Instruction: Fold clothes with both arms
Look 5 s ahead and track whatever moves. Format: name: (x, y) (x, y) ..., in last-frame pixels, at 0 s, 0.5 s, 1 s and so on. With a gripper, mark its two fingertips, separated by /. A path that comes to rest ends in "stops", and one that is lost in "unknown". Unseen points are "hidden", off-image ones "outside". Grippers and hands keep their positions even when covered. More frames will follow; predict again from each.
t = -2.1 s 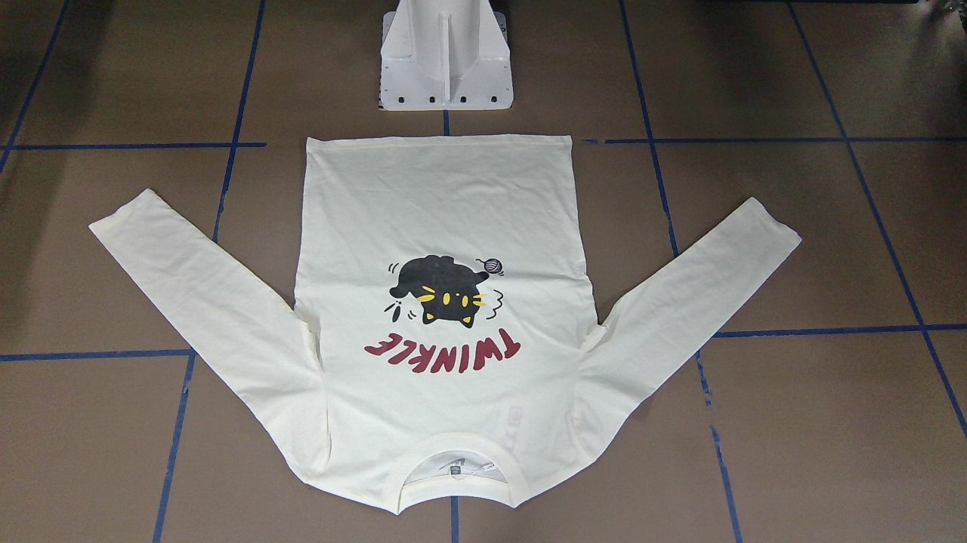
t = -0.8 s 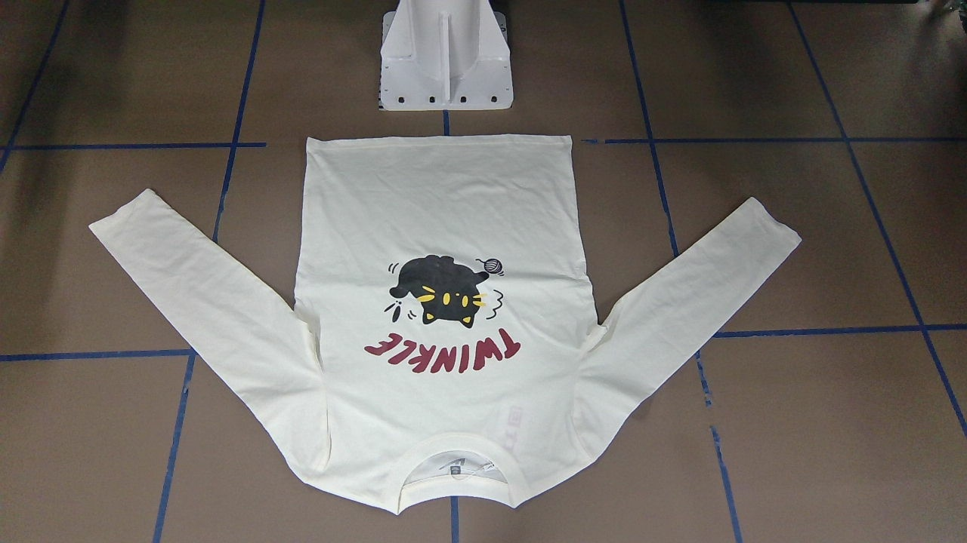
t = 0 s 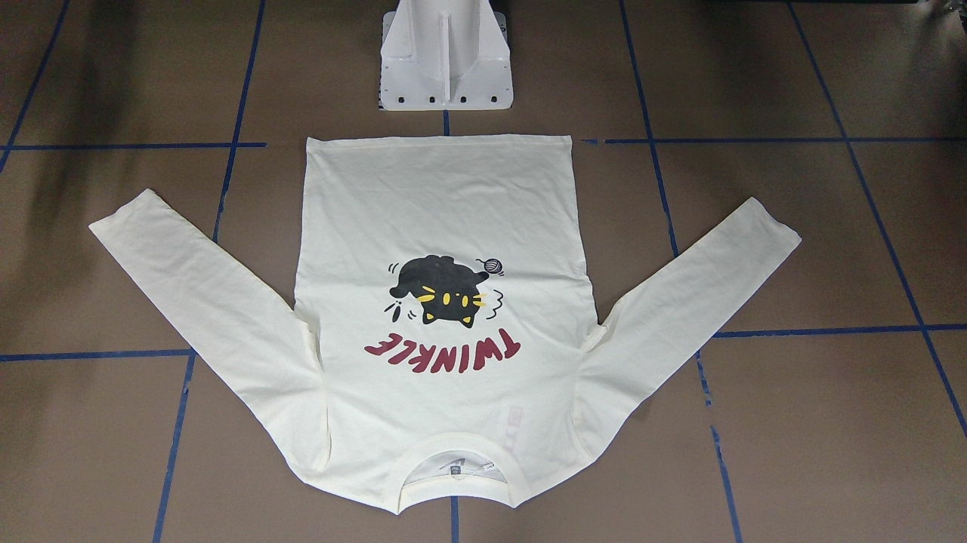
white long-sleeve cat-print shirt: (446, 317) (446, 317) (446, 317) (446, 317) (446, 317) (446, 317) (446, 317) (448, 317) (449, 317) (458, 319) (468, 321)
robot's right gripper: outside (91, 219)/(48, 223) (117, 215)/(86, 215) (107, 224)/(77, 223) (105, 228)/(78, 227) (106, 233)/(88, 231) (100, 235)/(99, 235) (115, 236)/(115, 235) (146, 241)/(145, 241) (189, 273)/(188, 273) (255, 281)/(254, 281)

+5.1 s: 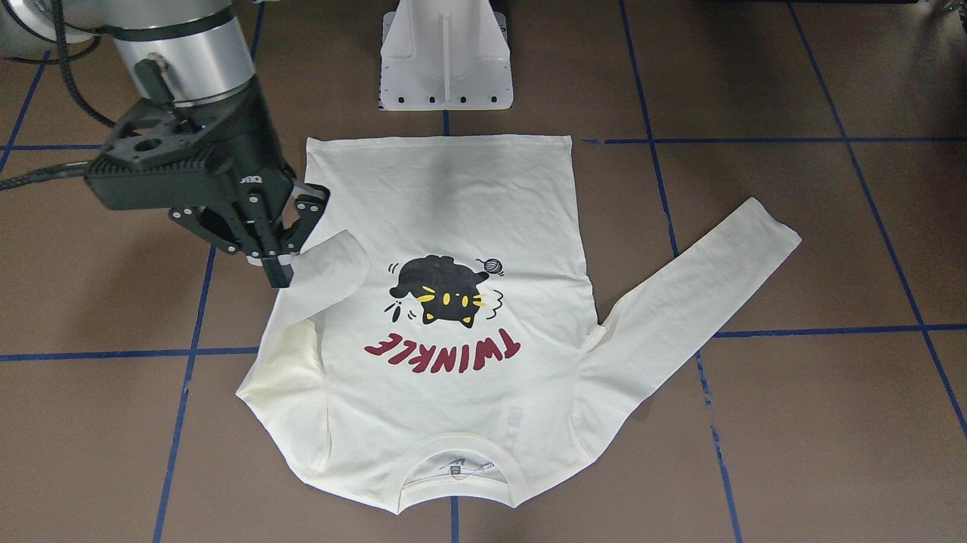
robot's left gripper: outside outside outside outside outside outside outside (913, 273)/(854, 247) (837, 233)/(784, 211) (802, 222)/(754, 201) (793, 222)/(746, 201)
robot's right gripper: (284, 281)/(284, 281) (455, 295)/(454, 295) (540, 326)/(539, 326) (574, 323)/(573, 323) (606, 318)/(577, 317) (616, 318)/(546, 312) (499, 344)/(418, 344) (285, 354)/(200, 368) (125, 322)/(42, 342) (90, 293)/(8, 313) (89, 292)/(7, 310)

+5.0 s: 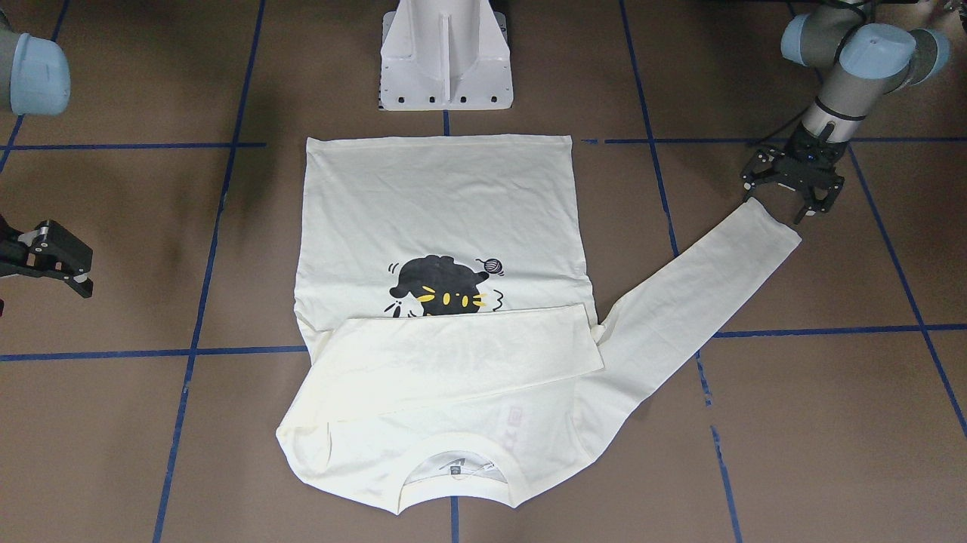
white long-sleeve cat-print shirt: (478, 321) (478, 321) (478, 321) (478, 321) (478, 323) (470, 323) (462, 324) (453, 324) stops
robot's left gripper: (793, 222)/(746, 201) (786, 220)/(741, 199) (778, 221)/(743, 204) (765, 217)/(753, 211) (771, 234)/(770, 234) (754, 288)/(752, 287) (673, 312)/(671, 311) (540, 332)/(537, 331) (427, 320)/(425, 320) (384, 326)/(382, 325) (350, 317)/(345, 315)

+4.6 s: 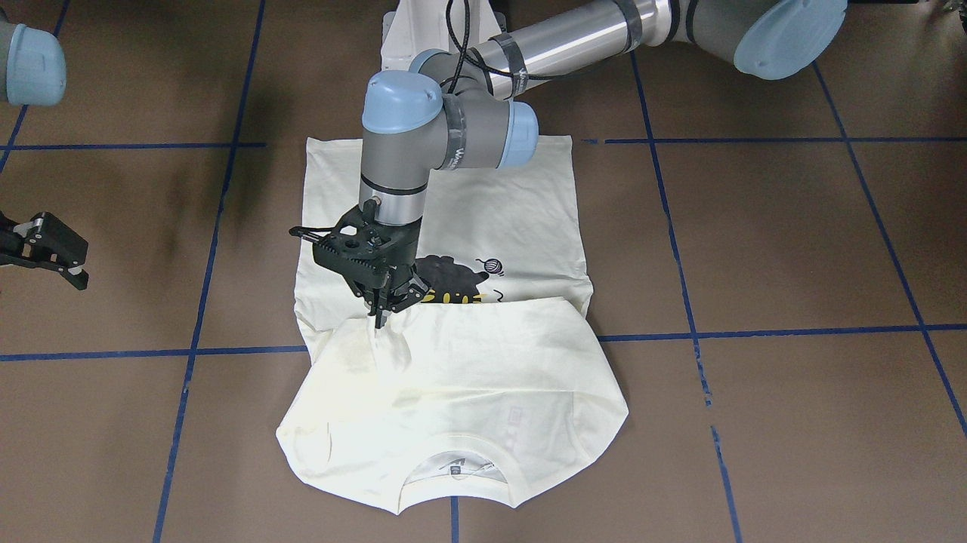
robot's left gripper: (379, 325)/(377, 324) (346, 316)/(339, 314) (356, 307)/(303, 292) (442, 277)/(384, 260) (555, 230)/(501, 212) (600, 196)/(558, 185) (585, 162)/(560, 158) (580, 148)/(559, 146) (574, 142)/(557, 140) stops
robot's right gripper: (83, 283)/(2, 299) (84, 284)/(3, 299) (99, 283)/(19, 300) (190, 270)/(124, 280) (259, 197)/(204, 198) (308, 131)/(264, 130) (315, 117)/(277, 115) stops

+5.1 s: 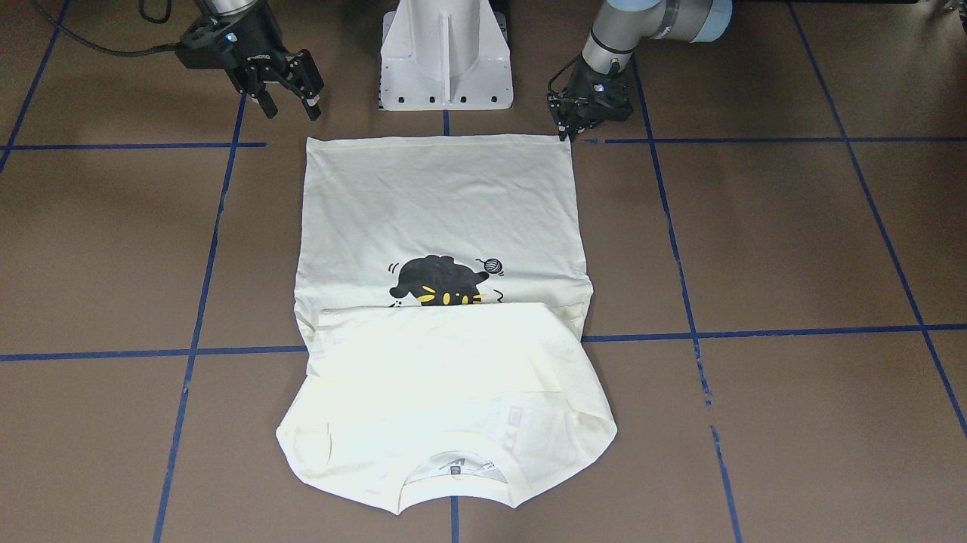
white long-sleeve cat-print shirt: (446, 323) (446, 323) (446, 322) (446, 322) (446, 321) (446, 321) (446, 321) (445, 318) (443, 311) (440, 295) (437, 278)
robot's left gripper: (569, 140)/(559, 139) (565, 140)/(564, 139) (560, 136)/(560, 136) (559, 134)/(558, 134) (560, 134)/(559, 134) (559, 133)/(558, 133) (559, 133)/(558, 133) (559, 133)/(558, 133) (564, 106)/(563, 106) (586, 29)/(585, 29) (586, 56)/(585, 56)
robot's right gripper: (316, 119)/(276, 117) (316, 119)/(276, 117) (306, 124)/(270, 121) (289, 144)/(266, 140) (304, 147)/(285, 143) (317, 154)/(300, 151) (319, 150)/(305, 148) (312, 147)/(312, 147) (295, 105)/(294, 105) (269, 36)/(268, 36) (269, 64)/(268, 64)

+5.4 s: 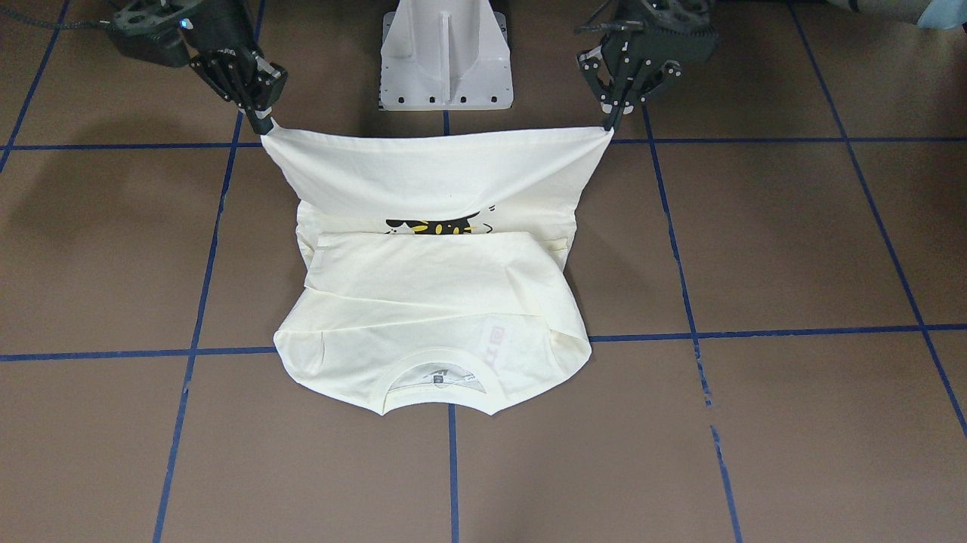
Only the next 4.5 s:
white long-sleeve cat-print shirt: (435, 265) (435, 280) (434, 295) (434, 306) stops
robot's left gripper: (608, 126)/(607, 126) (595, 205)/(593, 205) (589, 293)/(588, 293) (593, 341)/(591, 341) (597, 343)/(586, 343) (629, 292)/(574, 284) (637, 234)/(588, 224) (596, 213)/(580, 210) (579, 217)/(563, 215) (579, 222)/(564, 220)
robot's right gripper: (266, 131)/(265, 131) (251, 212)/(250, 212) (260, 297)/(259, 296) (266, 350)/(265, 350) (281, 358)/(266, 353) (297, 342)/(239, 334) (298, 334)/(237, 328) stops

